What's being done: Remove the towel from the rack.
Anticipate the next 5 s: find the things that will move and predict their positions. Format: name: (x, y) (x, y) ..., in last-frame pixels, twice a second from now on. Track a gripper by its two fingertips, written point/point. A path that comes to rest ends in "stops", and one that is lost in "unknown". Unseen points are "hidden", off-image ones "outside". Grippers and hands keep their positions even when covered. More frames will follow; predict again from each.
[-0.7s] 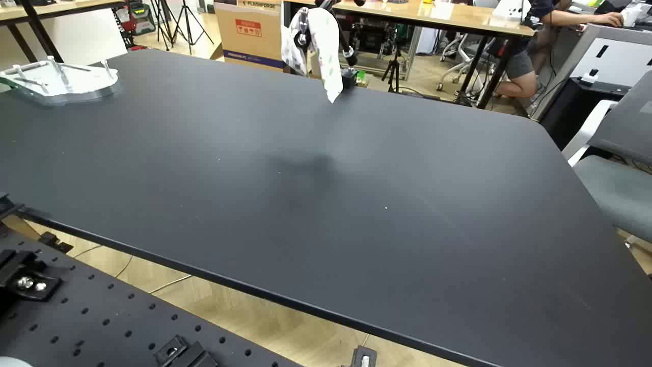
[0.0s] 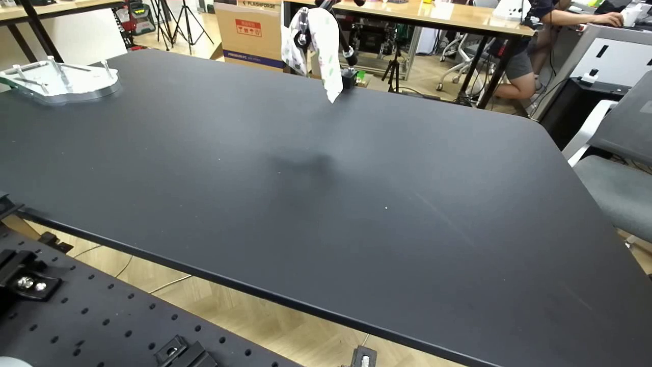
white patterned towel: (315, 48) (315, 48) (315, 48) (315, 48) (315, 48) (315, 48) (315, 48) (313, 49) (315, 47) (334, 20) (361, 13)
black robot gripper: outside outside outside outside outside outside (294, 14)/(328, 13) (301, 14)/(320, 21) (308, 14)/(314, 19) outside outside

